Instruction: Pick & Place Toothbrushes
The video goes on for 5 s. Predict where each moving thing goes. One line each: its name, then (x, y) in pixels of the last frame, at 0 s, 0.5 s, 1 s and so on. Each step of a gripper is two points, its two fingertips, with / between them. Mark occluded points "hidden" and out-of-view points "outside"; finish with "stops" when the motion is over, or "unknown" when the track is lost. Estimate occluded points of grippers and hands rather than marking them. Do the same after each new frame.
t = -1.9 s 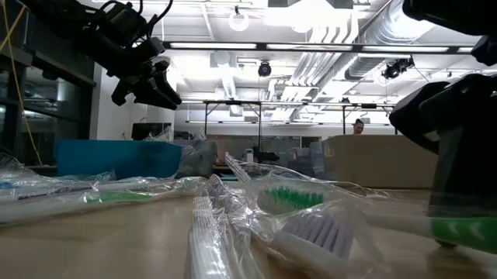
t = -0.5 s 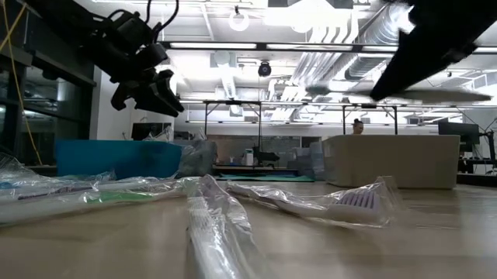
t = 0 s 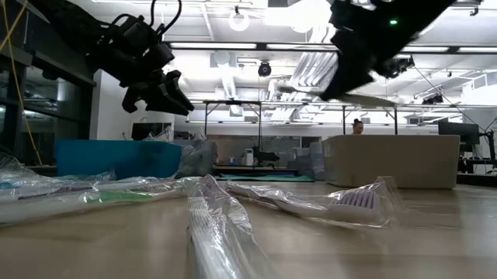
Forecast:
green toothbrush in plastic wrap: (337, 96) (280, 77) (253, 70) (242, 71) (236, 72) (232, 77) (220, 89) (208, 104) (196, 119) (190, 129) (193, 139)
robot's left gripper: (193, 109)/(188, 113) (206, 82)/(204, 84) (223, 70)/(221, 71) (228, 61)/(227, 60) (230, 55)/(229, 53) (230, 55)/(230, 55) (219, 73)/(219, 73) (201, 106)/(201, 107) (197, 123)/(193, 129) (199, 121)/(192, 131) (201, 118)/(190, 133)
robot's right gripper: (325, 99)/(326, 99) (272, 75)/(272, 75) (245, 68)/(245, 68) (239, 70)/(239, 70) (231, 71)/(231, 71) (229, 72)/(231, 74) (243, 65)/(250, 77) (255, 74)/(261, 84) (256, 76)/(263, 87) (258, 81)/(265, 92) (258, 80)/(265, 92)

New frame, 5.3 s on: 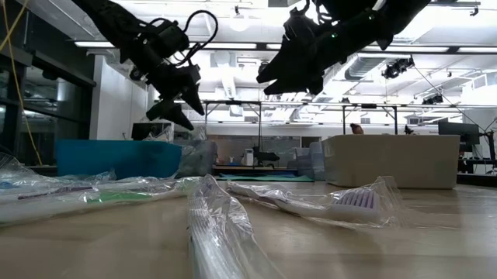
lilac toothbrush in plastic wrap: (315, 204) (315, 204) (315, 204) (315, 204) (315, 204) (315, 204) (315, 204) (315, 204) (313, 202) (320, 200) (327, 174)
robot's left gripper: (202, 116)/(191, 130) (202, 112)/(190, 123) (194, 120)/(192, 120) (180, 114)/(180, 114) (176, 95)/(176, 95) stops
robot's right gripper: (258, 80)/(265, 92) (261, 84)/(268, 95) (263, 87)/(269, 98) (273, 85)/(278, 106) (285, 38)/(291, 64) (292, 43)/(294, 72) (248, 84)/(264, 105) (251, 156)/(269, 155) (263, 190)/(277, 180) (284, 217)/(298, 203) (295, 215)/(302, 211)

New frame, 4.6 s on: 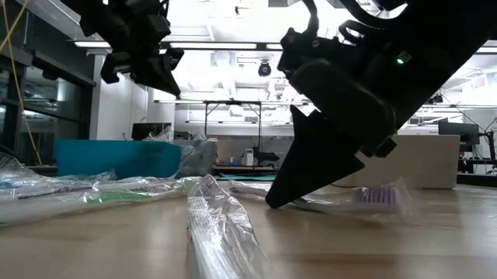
lilac toothbrush in plastic wrap: (322, 199) (328, 167) (334, 136) (340, 104) (339, 110) (338, 117) (337, 125) (332, 140) (329, 145) (324, 151) (320, 155)
robot's left gripper: (177, 94)/(177, 94) (177, 94)/(177, 94) (176, 95)/(176, 95) (176, 96)/(176, 96) (172, 98)/(172, 98) (171, 99)/(170, 99) (179, 93)/(179, 94) (180, 93)/(180, 93) (179, 93)/(179, 93) (176, 95)/(176, 95) (157, 106)/(157, 106)
robot's right gripper: (287, 217)/(301, 205) (296, 214)/(300, 211) (300, 175)/(301, 175) (319, 108)/(319, 108) (344, 87)/(345, 87) (347, 112)/(347, 112) (332, 127)/(332, 127) (330, 140)/(330, 140) (328, 139)/(332, 140) (324, 128)/(335, 130) (335, 98)/(343, 103)

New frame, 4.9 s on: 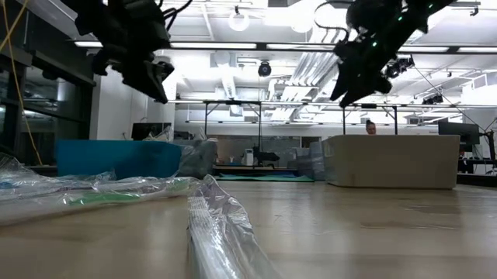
purple toothbrush in plastic wrap: (222, 229) (222, 229) (222, 229) (222, 229) (222, 229) (222, 229) (222, 231) (222, 233) (221, 235) (217, 236) (212, 236)
robot's left gripper: (164, 102)/(164, 102) (135, 108)/(135, 108) (122, 80)/(122, 80) (112, 78)/(112, 78) (138, 73)/(138, 73) (166, 110)/(138, 117) (128, 123)/(126, 123) (147, 179)/(147, 179) (225, 199)/(225, 199) (279, 132)/(279, 132) (188, 98)/(188, 98)
robot's right gripper: (331, 101)/(340, 106) (348, 94)/(355, 99) (380, 64)/(383, 76) (403, 39)/(396, 60) (419, 15)/(405, 57) outside/(451, 43) outside/(457, 40) outside/(449, 34) outside/(448, 32) outside/(431, 28) (389, 69)/(340, 78)

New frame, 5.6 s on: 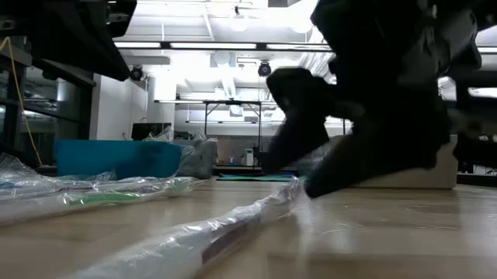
purple toothbrush in plastic wrap: (206, 236) (186, 233) (170, 216) (247, 169) (337, 116) (352, 103) (345, 124) (333, 142) (325, 153) stops
robot's left gripper: (129, 74)/(129, 74) (129, 75)/(129, 75) (128, 84)/(128, 84) (136, 81)/(127, 89) (124, 79)/(116, 88) (134, 66)/(128, 74) (136, 68)/(131, 76) (135, 71)/(130, 77) (135, 71)/(129, 75) (135, 71)/(129, 75) (135, 87)/(126, 92)
robot's right gripper: (310, 188)/(271, 168) (291, 212)/(265, 198) (280, 207)/(277, 206) (363, 165)/(362, 166) (408, 97)/(408, 98) (391, 92)/(391, 92) (358, 111)/(359, 111) (351, 134)/(352, 134) (346, 136)/(357, 138) (351, 116)/(363, 120) (361, 107)/(371, 111)

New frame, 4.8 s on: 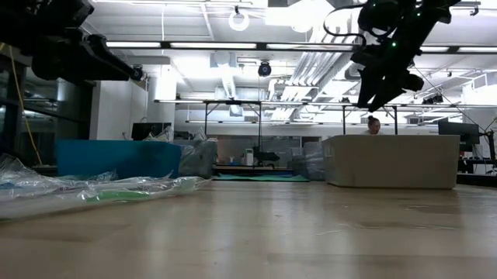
blue toothbrush in plastic wrap: (27, 184) (27, 184) (27, 184) (27, 184) (27, 184) (12, 139) (217, 56) (263, 44) (283, 41) (285, 45) (288, 48)
green toothbrush in plastic wrap: (97, 198) (97, 198) (97, 198) (97, 198) (97, 198) (102, 207) stops
robot's left gripper: (135, 74)/(129, 79) (121, 102)/(100, 103) (74, 122)/(33, 120) (34, 138)/outside outside (12, 145)/(8, 145) (200, 73)/(200, 74) (264, 60)/(264, 60) (283, 63)/(283, 63) (283, 65)/(283, 65) (282, 68)/(282, 69)
robot's right gripper: (359, 108)/(370, 111) (373, 106)/(380, 110) (376, 91)/(381, 96) (376, 90)/(381, 96) (377, 91)/(381, 96) (384, 93)/(387, 98) (366, 103)/(365, 108) (323, 60)/(323, 62) (302, 39)/(304, 42) (279, 36)/(281, 39) (283, 31)/(284, 33)

